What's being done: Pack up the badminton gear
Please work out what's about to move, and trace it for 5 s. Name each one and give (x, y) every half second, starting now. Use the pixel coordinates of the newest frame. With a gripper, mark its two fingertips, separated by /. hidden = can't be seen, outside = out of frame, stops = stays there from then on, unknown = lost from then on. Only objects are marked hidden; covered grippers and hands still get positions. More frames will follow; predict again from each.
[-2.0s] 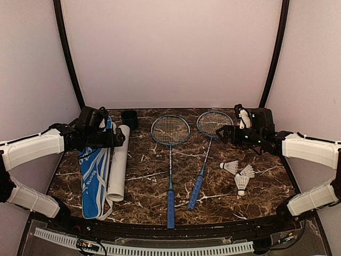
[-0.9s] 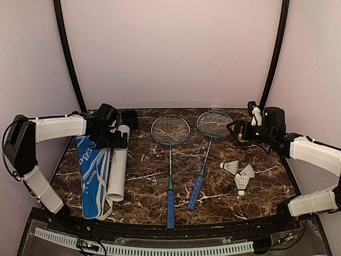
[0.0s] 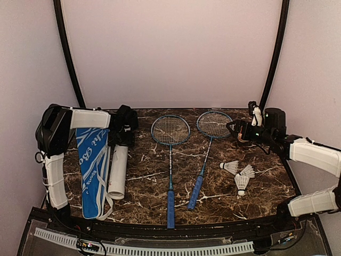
white shuttlecock tube: (120, 161) (121, 159) (131, 142) (131, 155) (133, 159) (133, 160) (133, 160) (131, 162) (130, 163) (129, 163) (128, 165)
clear plastic tube lid: hidden hidden (160, 104) (169, 133) (176, 147) (176, 148) (176, 149) (183, 142) (196, 139) (190, 144) (186, 156)
robot's left gripper: (115, 145)/(131, 145) (121, 143)/(133, 143) (145, 116)/(157, 122) (147, 145)/(151, 161) (152, 149)/(155, 167) (152, 148)/(155, 166) (152, 148)/(155, 167) (150, 150)/(153, 168) (147, 151)/(151, 169) (146, 151)/(150, 168) (145, 152)/(149, 169)
robot's right gripper: (227, 125)/(242, 127) (226, 125)/(241, 128) (225, 120)/(238, 121) (212, 127)/(218, 120) (184, 151)/(185, 144) (173, 157)/(174, 152) (173, 154)/(173, 154) (183, 148)/(183, 148) (199, 139)/(199, 139) (185, 148)/(186, 148) (181, 157)/(182, 157)

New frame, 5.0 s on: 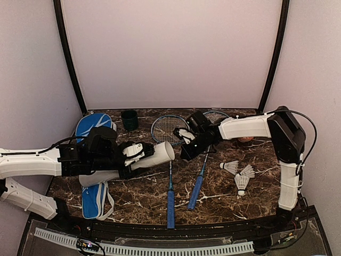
white shuttlecock tube: (128, 165) (128, 165) (130, 165) (131, 167) (132, 167) (132, 167) (134, 167) (136, 166) stops
white shuttlecock: (230, 167) (230, 167) (230, 167) (230, 167) (229, 166) (222, 159) (203, 144) (186, 144) hidden hidden hidden
robot's left gripper: (145, 152)/(149, 169) (145, 152)/(149, 169) (148, 154)/(152, 171) (149, 155)/(153, 172) (149, 156)/(153, 172) (150, 156)/(154, 173) (151, 156)/(155, 173) (154, 155)/(157, 172) (155, 151)/(159, 168) (154, 153)/(158, 170) (154, 153)/(158, 171)
robot's right gripper: (182, 157)/(182, 157) (185, 151)/(192, 148) (223, 152)/(234, 152) (228, 159)/(240, 163) (225, 161)/(234, 164) (226, 155)/(226, 155) (211, 127)/(211, 127) (190, 147)/(190, 147) (175, 152)/(180, 146) (167, 164)/(174, 153) (164, 166)/(171, 154)

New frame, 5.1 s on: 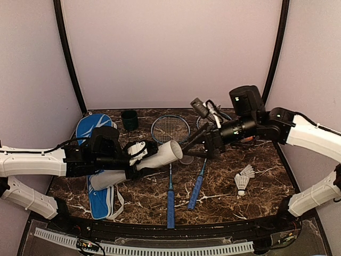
white shuttlecock tube: (137, 165) (137, 165) (138, 166) (138, 166) (138, 166) (139, 165) (138, 164) (135, 158) (134, 147) (141, 146) (143, 146)
white shuttlecock: (241, 184) (241, 184) (241, 184) (241, 185) (240, 187) (238, 184) (226, 156) (198, 105) (177, 95) (170, 98) (166, 107)
robot's left gripper: (154, 153)/(158, 170) (153, 153)/(157, 170) (154, 154)/(158, 171) (154, 154)/(158, 171) (155, 153)/(159, 170) (155, 153)/(159, 170) (153, 151)/(158, 168) (147, 143)/(153, 160) (145, 129)/(153, 145) (151, 126)/(159, 141) (152, 125)/(160, 140)
robot's right gripper: (183, 152)/(189, 141) (227, 154)/(237, 154) (229, 169)/(241, 167) (231, 173)/(241, 171) (231, 180)/(238, 177) (232, 180)/(232, 180) (222, 145)/(223, 145) (193, 91)/(193, 91) (178, 77)/(178, 77) (169, 82)/(169, 82) (165, 89)/(165, 89)

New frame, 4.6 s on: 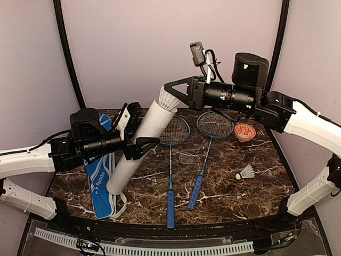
white shuttlecock tube: (142, 146) (143, 146) (144, 147) (141, 151) (139, 156) (138, 160) (141, 158) (143, 158) stops
white shuttlecock: (167, 102) (166, 108) (165, 113) (167, 123) (169, 131) hidden hidden hidden hidden hidden hidden
white shuttlecock: (246, 173) (246, 173) (246, 173) (246, 173) (246, 173) (246, 173) (246, 173) (246, 173) (246, 173) (244, 174) (240, 155)
robot's left gripper: (151, 126)/(159, 140) (152, 126)/(160, 140) (153, 128)/(161, 144) (153, 134)/(159, 151) (154, 139)/(160, 156) (156, 145)/(161, 162) (157, 143)/(162, 159) stops
robot's right gripper: (165, 87)/(165, 87) (169, 89)/(169, 88) (157, 108)/(166, 101) (179, 103)/(186, 95) (168, 146)/(177, 134) (156, 159)/(164, 146) (194, 138)/(199, 130) (238, 146)/(252, 155) (244, 157)/(257, 165) (243, 167)/(247, 169) (241, 153)/(242, 154)

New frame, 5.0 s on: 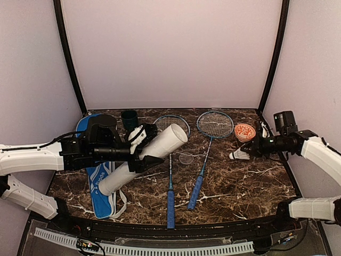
white shuttlecock tube: (143, 159) (144, 162) (145, 162) (145, 162) (145, 162) (145, 163) (142, 163) (136, 164) (134, 165) stops
white shuttlecock: (240, 154) (222, 109) (192, 131) (181, 138) hidden hidden hidden hidden hidden hidden hidden
robot's left gripper: (158, 144)/(163, 161) (160, 148)/(165, 164) (161, 148)/(166, 164) (162, 148)/(166, 164) (162, 150)/(167, 166) (162, 151)/(167, 167) (159, 148)/(164, 164) (151, 147)/(157, 163) (148, 149)/(155, 164) stops
robot's right gripper: (241, 149)/(241, 149) (229, 105)/(229, 105) (195, 129)/(195, 128) (183, 138)/(188, 131) (167, 162)/(176, 148) (166, 164)/(171, 150) (205, 118)/(212, 111) (190, 145)/(199, 139) (180, 158)/(187, 153) (180, 165)/(185, 161) (183, 164)/(183, 163)

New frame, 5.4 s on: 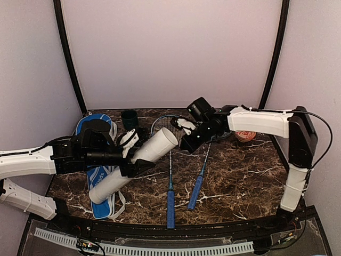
white shuttlecock tube: (134, 165) (135, 165) (138, 165) (140, 164) (141, 164) (140, 164) (139, 166) (138, 168) (139, 169) (140, 170) (141, 171)
clear plastic tube lid: (186, 145) (192, 115) (184, 125) (177, 138) (176, 139) (175, 140) (173, 143) (172, 148) (171, 150) (170, 153) (170, 155)
robot's left gripper: (149, 150)/(155, 165) (150, 150)/(155, 167) (153, 152)/(158, 168) (155, 151)/(160, 168) (155, 151)/(160, 168) (155, 152)/(158, 169) (154, 154)/(157, 172) (154, 158)/(155, 176) (153, 160)/(154, 178) (154, 162)/(153, 181) (155, 162)/(153, 182)
robot's right gripper: (182, 148)/(182, 148) (188, 117)/(189, 117) (182, 134)/(182, 133) (175, 140)/(175, 140) (173, 143)/(173, 143) (170, 145)/(170, 145) (168, 148)/(168, 148) (167, 155)/(167, 153) (167, 156)/(167, 154) (167, 159)/(166, 158) (167, 161)/(165, 161)

